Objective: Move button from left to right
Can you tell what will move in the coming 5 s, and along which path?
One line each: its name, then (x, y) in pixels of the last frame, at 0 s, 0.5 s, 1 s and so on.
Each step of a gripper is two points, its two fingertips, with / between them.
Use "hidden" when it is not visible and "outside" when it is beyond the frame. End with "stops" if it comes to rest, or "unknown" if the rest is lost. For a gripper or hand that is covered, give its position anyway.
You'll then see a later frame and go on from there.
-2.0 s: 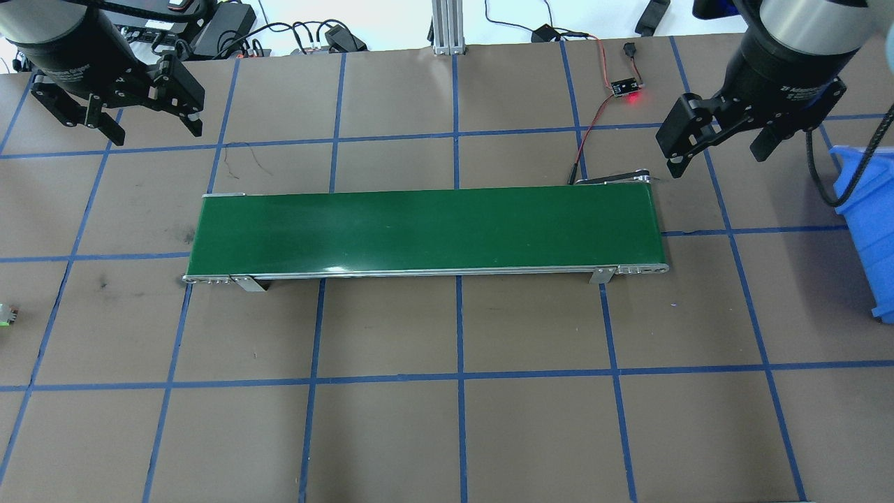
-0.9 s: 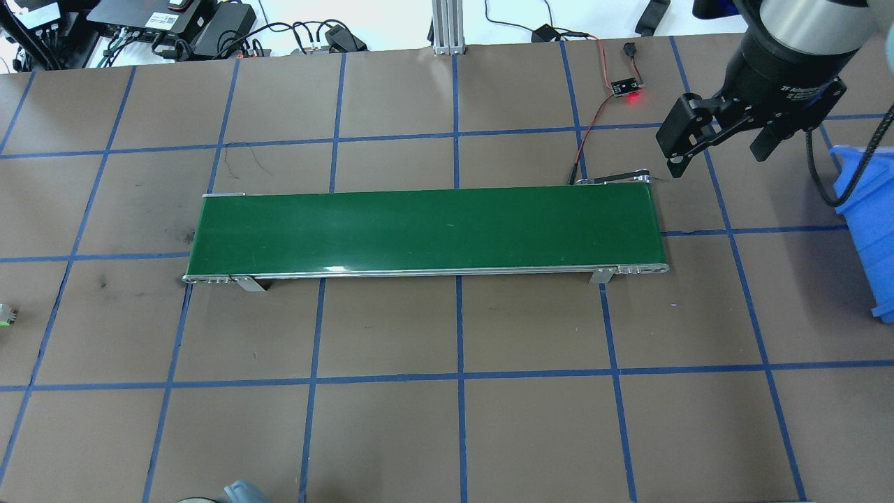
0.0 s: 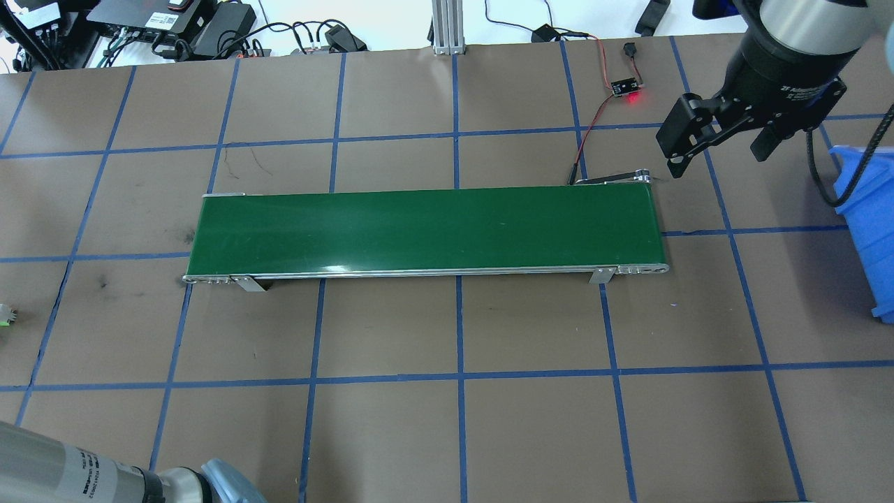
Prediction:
green push button with white base: (1, 314) (1, 314) (1, 314) (1, 314) (1, 314) (0, 314) hidden hidden (102, 170) (152, 172) (196, 199)
left gripper: outside outside (0, 310)/(10, 298) (0, 312)/(14, 302) (0, 316)/(20, 305) (0, 317)/(20, 308) outside outside (92, 168)/(123, 168) (141, 172)/(172, 171) (185, 199)/(214, 196)

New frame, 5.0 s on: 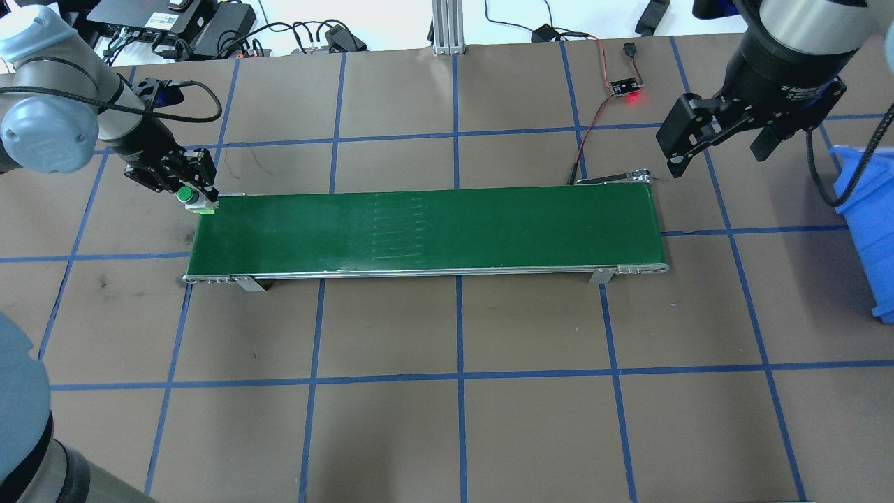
green push button with white base: (197, 200) (207, 214) (233, 212) (262, 211) (289, 210) (317, 210) (343, 208) (373, 208) (403, 207) (434, 206) (466, 205)
left gripper: (186, 200)/(215, 197) (194, 212)/(224, 211) (184, 211)/(239, 198) (183, 190)/(248, 179) (190, 183)/(257, 175) (200, 184)/(268, 177) stops
right gripper: (676, 176)/(758, 159) (676, 176)/(758, 159) (676, 175)/(758, 159) (670, 156)/(753, 140) (641, 141)/(713, 128) (610, 160)/(672, 152) (585, 176)/(643, 175) (568, 183)/(624, 187) (553, 184)/(607, 189) (533, 183)/(587, 188) (501, 189)/(558, 191)

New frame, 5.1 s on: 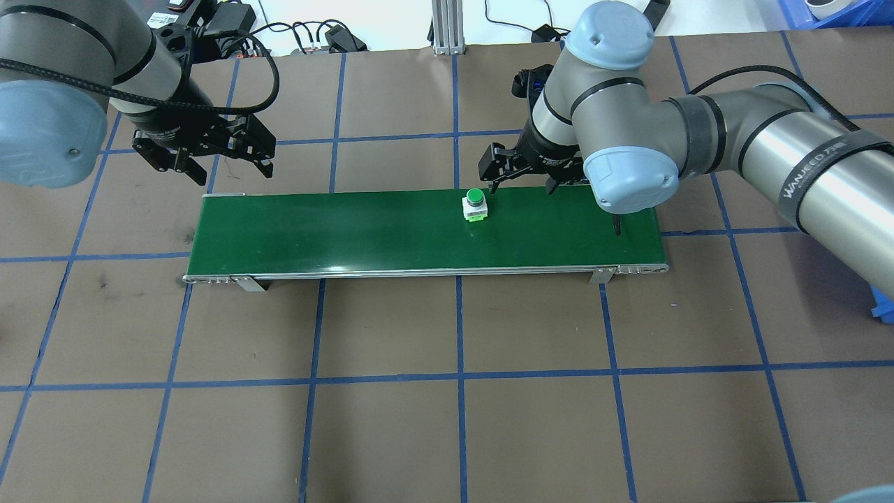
green push button with white base: (475, 205) (504, 204) (532, 203) (575, 184) (703, 146) (819, 138) hidden hidden hidden hidden hidden
right gripper: (492, 191)/(549, 193) (485, 199)/(542, 199) (509, 206)/(555, 203) (558, 191)/(591, 184) (683, 156)/(718, 145) (798, 148)/(833, 138) outside outside outside outside outside

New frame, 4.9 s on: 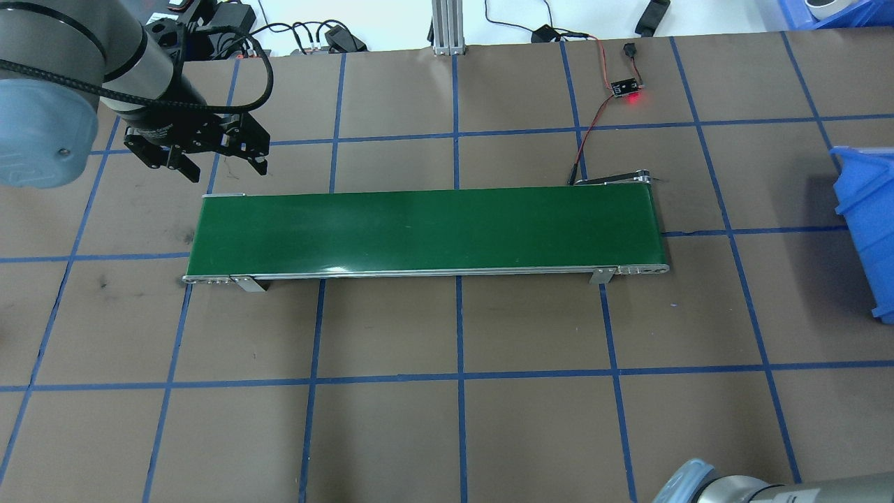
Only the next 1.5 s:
left gripper: (196, 180)/(264, 173) (214, 179)/(282, 175) (221, 179)/(291, 176) (221, 179)/(291, 176)
right gripper: outside (851, 174)/(891, 156) (690, 161)/(770, 137) (656, 166)/(738, 147)

